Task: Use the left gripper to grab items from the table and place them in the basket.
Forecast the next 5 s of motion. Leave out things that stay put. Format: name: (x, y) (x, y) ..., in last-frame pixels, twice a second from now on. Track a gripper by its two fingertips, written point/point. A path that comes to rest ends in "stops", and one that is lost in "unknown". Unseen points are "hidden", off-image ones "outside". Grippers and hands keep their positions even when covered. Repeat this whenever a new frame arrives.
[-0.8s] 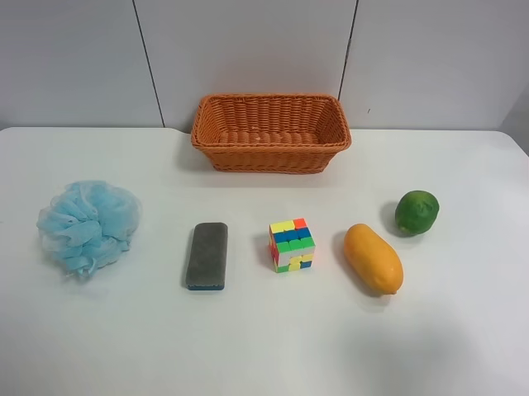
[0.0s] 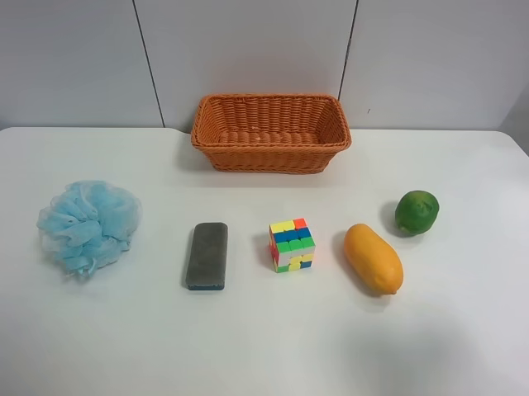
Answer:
gray board eraser: (207, 256) (207, 256) (207, 256) (207, 256) (207, 256) (207, 256) (216, 260) (211, 208) (216, 142) (240, 100) (258, 116)
black robot gripper: outside outside (113, 227)/(183, 224) (139, 239)/(207, 236) (175, 266)/(240, 265) (186, 262)/(241, 262) (196, 264)/(231, 265) (191, 213)/(226, 214) (197, 145)/(230, 149) (223, 100)/(251, 107) (243, 117)/(268, 124)

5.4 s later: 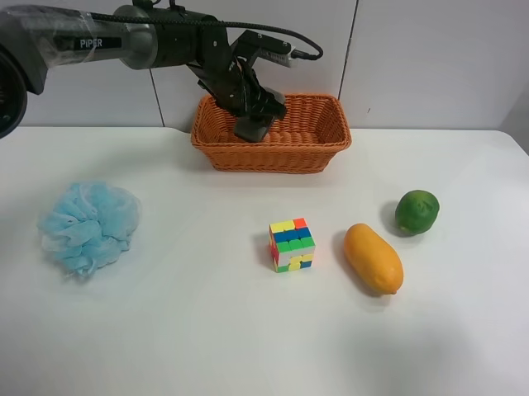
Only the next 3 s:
gray board eraser: (260, 116) (259, 139) stops
black robot gripper: (244, 118)/(269, 125) (237, 119)/(275, 131) (142, 45)/(180, 57) outside outside outside outside

